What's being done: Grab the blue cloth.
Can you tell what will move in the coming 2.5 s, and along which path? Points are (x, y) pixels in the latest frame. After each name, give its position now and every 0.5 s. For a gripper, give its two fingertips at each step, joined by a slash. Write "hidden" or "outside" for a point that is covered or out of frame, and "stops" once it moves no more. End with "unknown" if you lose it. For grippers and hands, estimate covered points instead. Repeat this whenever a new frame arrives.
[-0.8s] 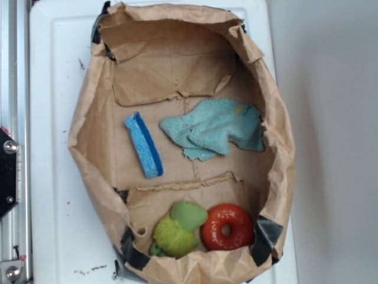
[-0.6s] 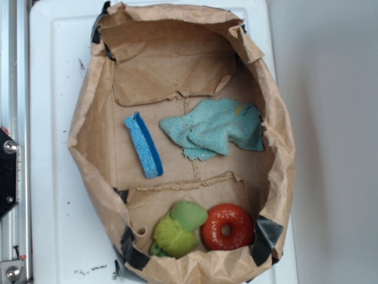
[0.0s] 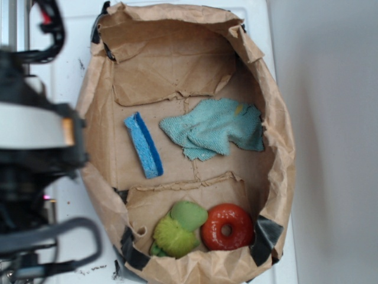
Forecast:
light blue cloth: (213, 128) (213, 128) (213, 128) hidden hidden (192, 123)
black robot gripper: (50, 115)/(50, 166) (135, 110)/(135, 160) (197, 106)/(197, 154) (220, 107)/(220, 146) (213, 115)/(213, 136) (197, 114)/(197, 127)

